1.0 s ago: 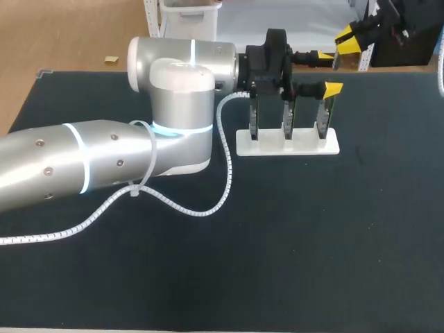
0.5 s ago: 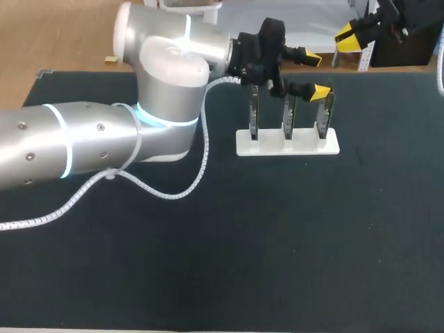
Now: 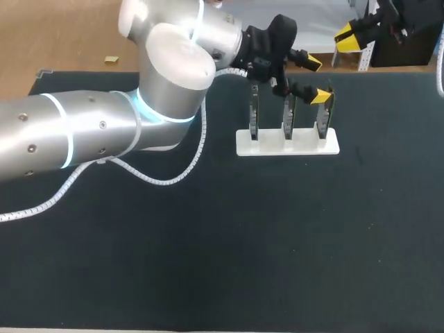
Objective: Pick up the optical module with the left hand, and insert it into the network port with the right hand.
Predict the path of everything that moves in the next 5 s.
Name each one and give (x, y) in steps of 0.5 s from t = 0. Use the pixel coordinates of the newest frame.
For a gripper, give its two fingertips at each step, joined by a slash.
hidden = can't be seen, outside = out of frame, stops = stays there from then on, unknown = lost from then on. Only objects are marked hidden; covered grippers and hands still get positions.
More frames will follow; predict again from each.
small silver optical module: (336, 56) (336, 56) (335, 56) (335, 57) (334, 57) (333, 63) (332, 71) (331, 77) (330, 81) (330, 84) (330, 85)
robot's left gripper: (319, 69)/(326, 97) (318, 77)/(325, 104) (318, 77)/(324, 105) stops
robot's right gripper: (337, 48)/(335, 43) (337, 48)/(335, 44) (336, 48)/(334, 44) (335, 48)/(334, 44) (334, 48)/(333, 43) (332, 54)/(331, 50) (332, 64)/(331, 59) (332, 73)/(330, 69) (332, 75)/(330, 71) (332, 78)/(330, 74) (331, 80)/(330, 76)

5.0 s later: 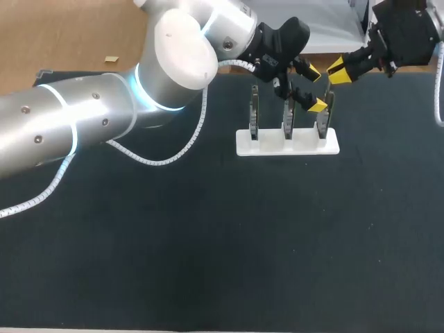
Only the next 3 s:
small silver optical module: (330, 85) (330, 87) (330, 89) (330, 91) (330, 92) stops
robot's right gripper: (331, 80)/(330, 76) (331, 80)/(327, 64) (342, 75)/(336, 56) (332, 70)/(332, 69) (329, 75)/(329, 75) (330, 79)/(330, 78) (329, 81)/(329, 81)

